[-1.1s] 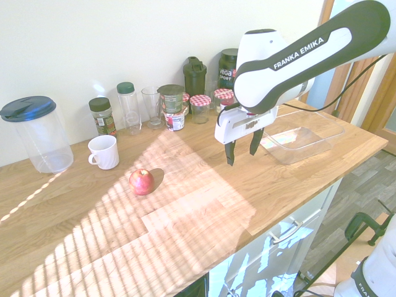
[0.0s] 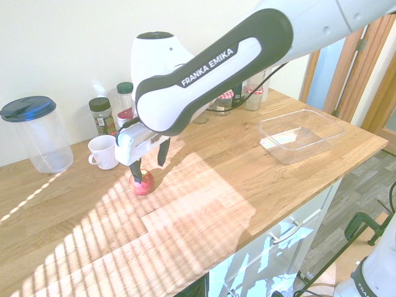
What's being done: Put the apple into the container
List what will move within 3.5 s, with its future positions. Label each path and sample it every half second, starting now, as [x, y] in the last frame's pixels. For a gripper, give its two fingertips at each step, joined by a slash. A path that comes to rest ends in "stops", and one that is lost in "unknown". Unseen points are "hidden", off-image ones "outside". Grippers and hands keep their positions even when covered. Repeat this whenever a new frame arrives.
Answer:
red apple: [142, 182] [142, 182] [141, 183] [144, 147] [221, 102] [281, 119] [288, 128] [293, 135]
robot gripper: [139, 183]/[161, 166] [131, 191]/[150, 173] [130, 194]/[147, 177] [132, 156]/[152, 140] [210, 107]/[231, 96] [270, 124]/[290, 116] [278, 133]/[297, 127] [283, 140]/[303, 135]

